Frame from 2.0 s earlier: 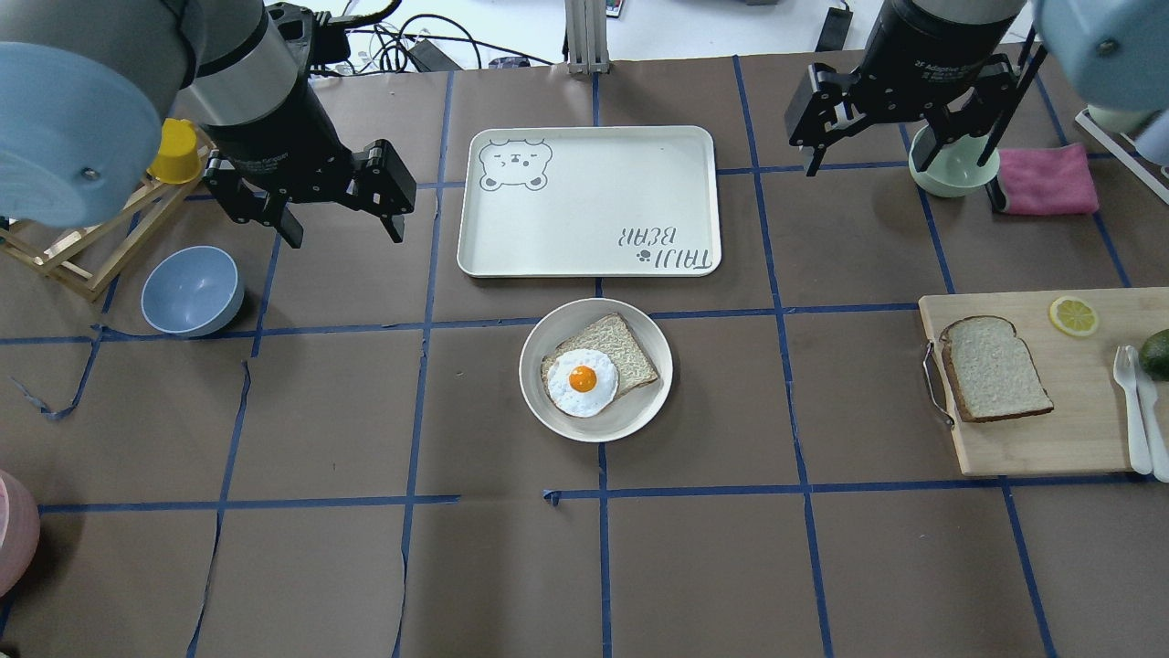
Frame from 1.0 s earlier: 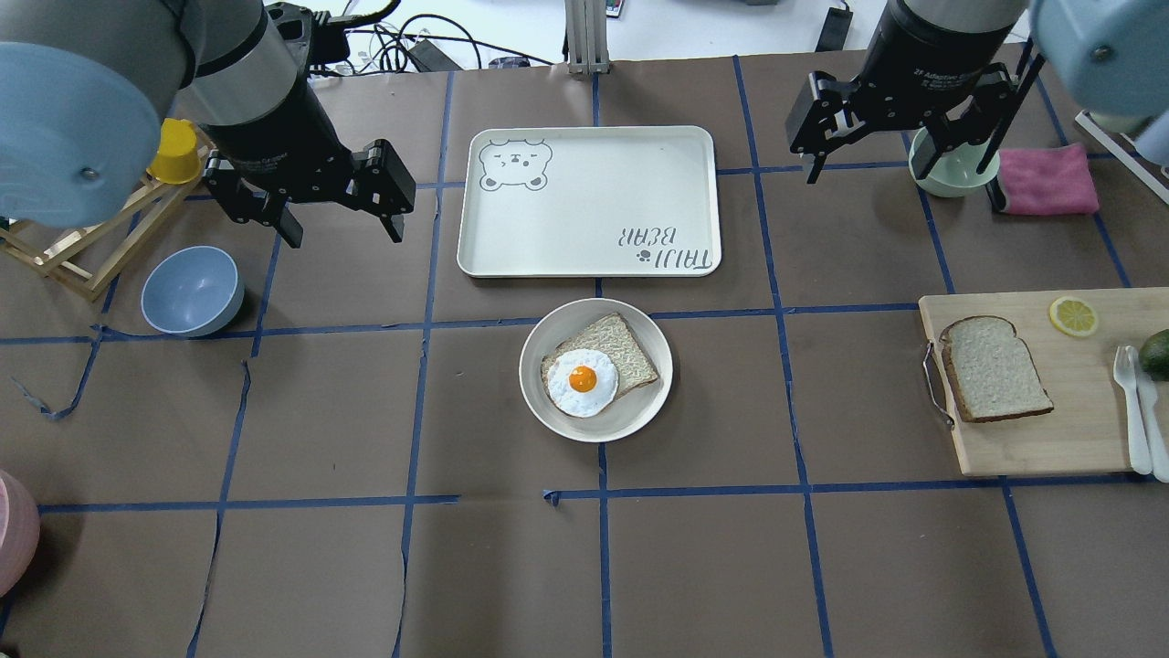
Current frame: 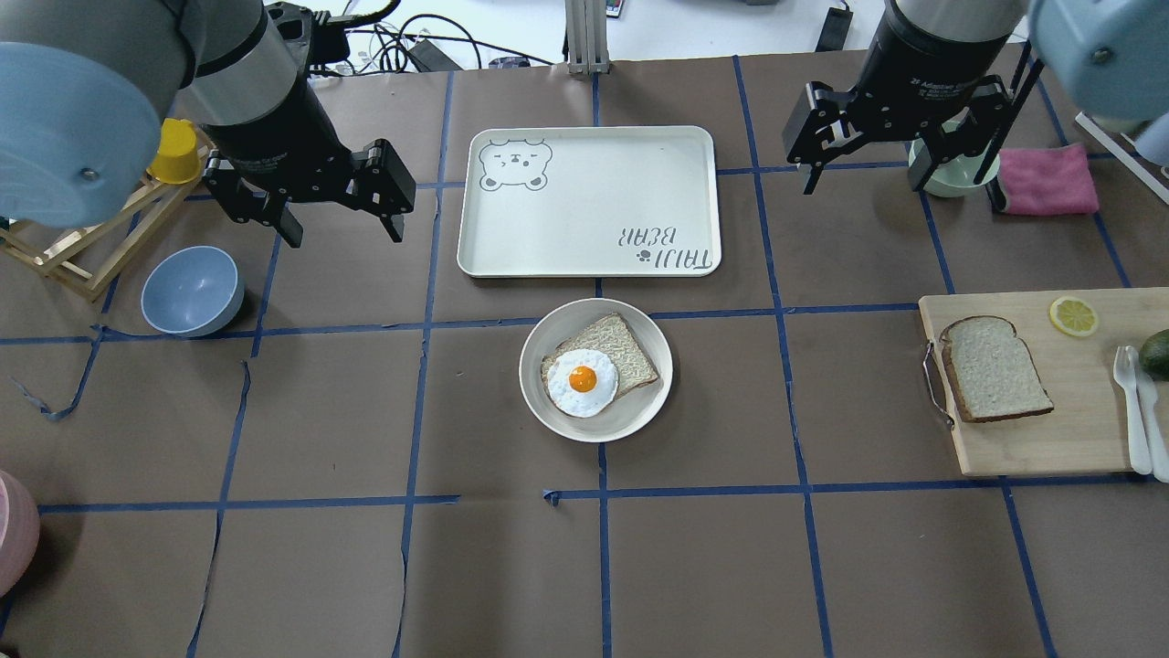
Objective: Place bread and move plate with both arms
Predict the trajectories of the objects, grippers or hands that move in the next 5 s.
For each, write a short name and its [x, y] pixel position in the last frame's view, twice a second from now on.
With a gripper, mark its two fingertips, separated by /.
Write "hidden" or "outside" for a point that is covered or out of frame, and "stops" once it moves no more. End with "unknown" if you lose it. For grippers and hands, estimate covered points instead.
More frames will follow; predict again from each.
robot's right gripper: [808, 185]/[908, 183] [811, 191]/[910, 189] [814, 197]/[913, 195] [893, 243]/[987, 234] [938, 334]/[1020, 330] [929, 361]/[1003, 356] [943, 369]/[1012, 364] [944, 371]/[1006, 366] [945, 371]/[1003, 367] [947, 372]/[1002, 369] [960, 375]/[988, 373]

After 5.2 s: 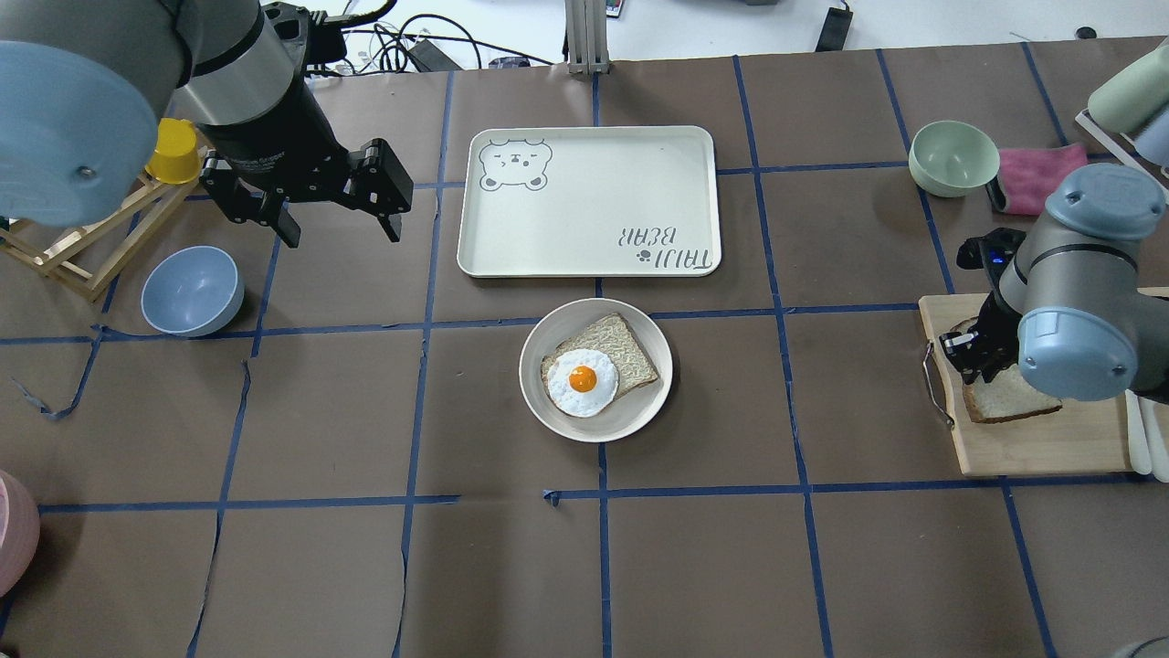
bread slice with dark crust: [1003, 369] [1008, 367] [1013, 364] [1016, 360] [1011, 353] [998, 341] [967, 315] [907, 304] [763, 330] [652, 349] [622, 348]
robot's right gripper: [965, 375]/[983, 373] [971, 374]/[977, 373] [977, 365]/[981, 365] [982, 363]/[984, 362] [986, 353]/[987, 353] [969, 330]/[971, 330] [955, 299]/[957, 298] [893, 277]/[895, 277] [740, 307]/[742, 307] [632, 319]/[633, 320] [596, 318]/[598, 318]

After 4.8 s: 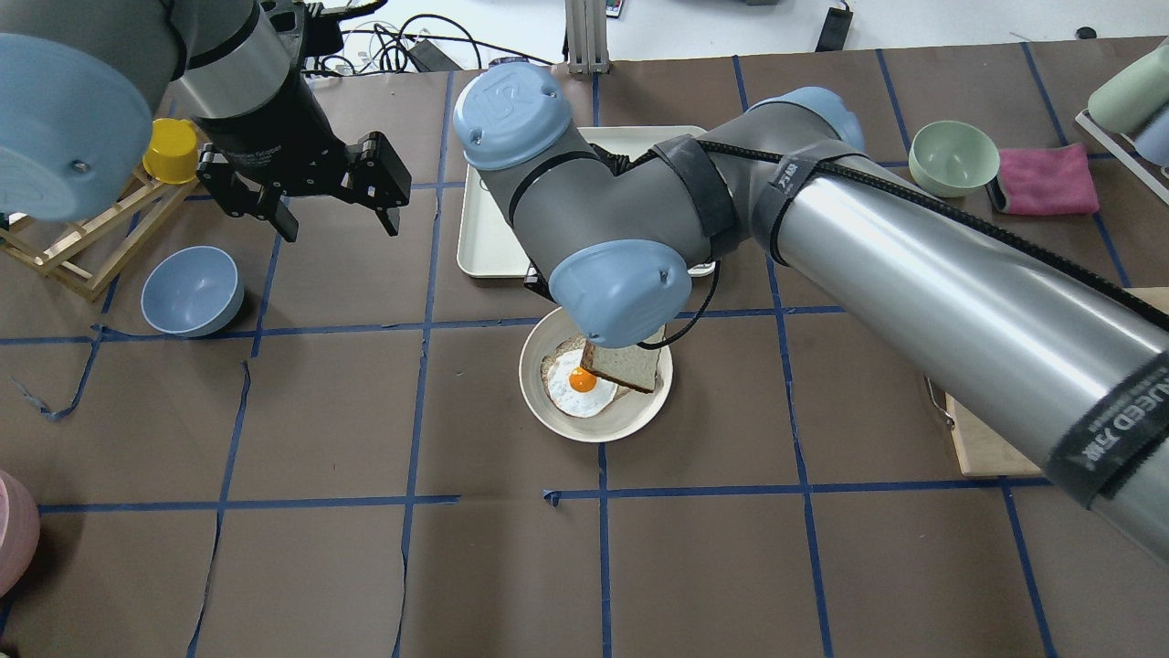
bread slice with dark crust: [625, 347] [619, 350] [616, 358] [606, 369] [606, 374] [604, 369] stops
robot's left gripper: [299, 235]/[391, 228] [298, 235]/[391, 228] [299, 235]/[391, 228] [299, 235]/[392, 228] [299, 236]/[392, 229] [299, 235]/[392, 229] [304, 243]/[395, 236] [366, 287]/[448, 276] [446, 351]/[511, 336] [485, 381]/[539, 366] [511, 385]/[536, 377]
robot's right gripper: [603, 316]/[605, 316] [596, 321]/[598, 322] [595, 333]/[596, 333] [584, 346]/[585, 346] [583, 350]/[585, 350] [566, 331]/[590, 336] [597, 263]/[657, 269] [682, 187]/[768, 191] [764, 150]/[859, 138] [782, 166]/[879, 153] [783, 172]/[879, 160]

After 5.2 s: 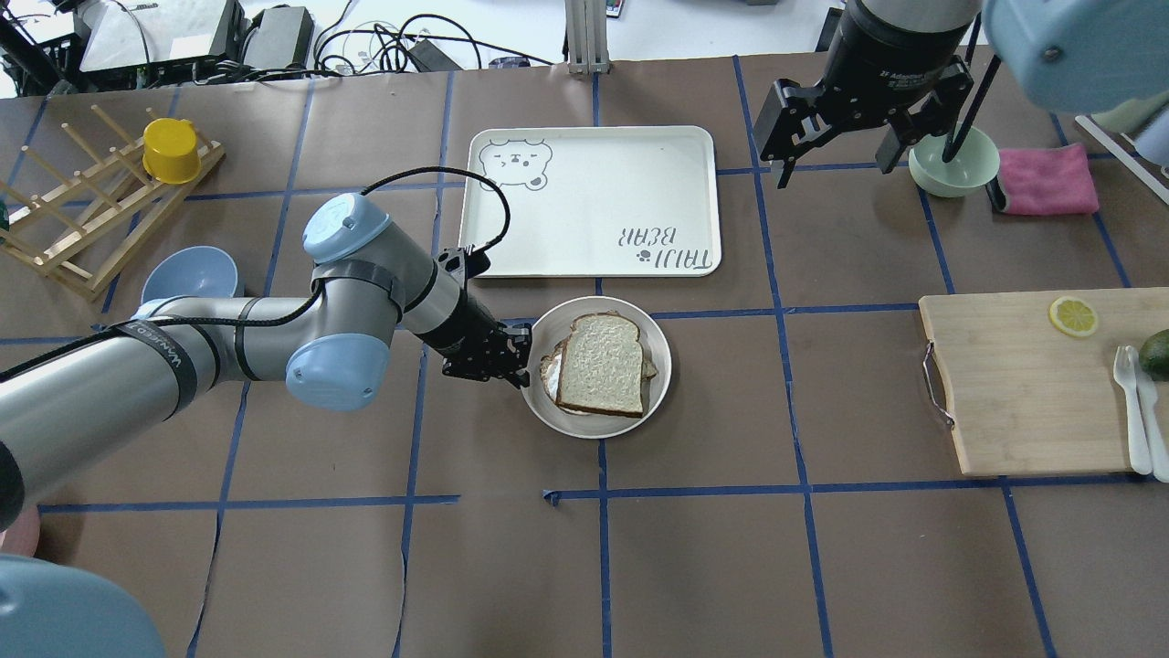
bread slice with dark crust: [601, 364] [604, 321] [600, 225] [583, 161] [577, 158] [578, 176] stops
round white plate: [595, 367] [597, 326] [595, 231] [581, 162] [575, 156] [575, 176] stops
fried egg: [581, 378] [582, 342] [580, 249] [567, 180] [562, 174] [561, 190] stops
pale bread slice: [599, 358] [601, 321] [600, 227] [584, 161] [577, 156] [577, 174] stops
robot's left gripper: [520, 382]/[529, 379] [524, 349]/[526, 348] [526, 261]/[528, 260] [515, 189]/[517, 188] [512, 185]/[514, 183] [515, 205]/[520, 202] [498, 204]/[535, 174] [471, 210]/[532, 176] [412, 262]/[488, 234] [338, 286]/[427, 275] [304, 248]/[400, 237]

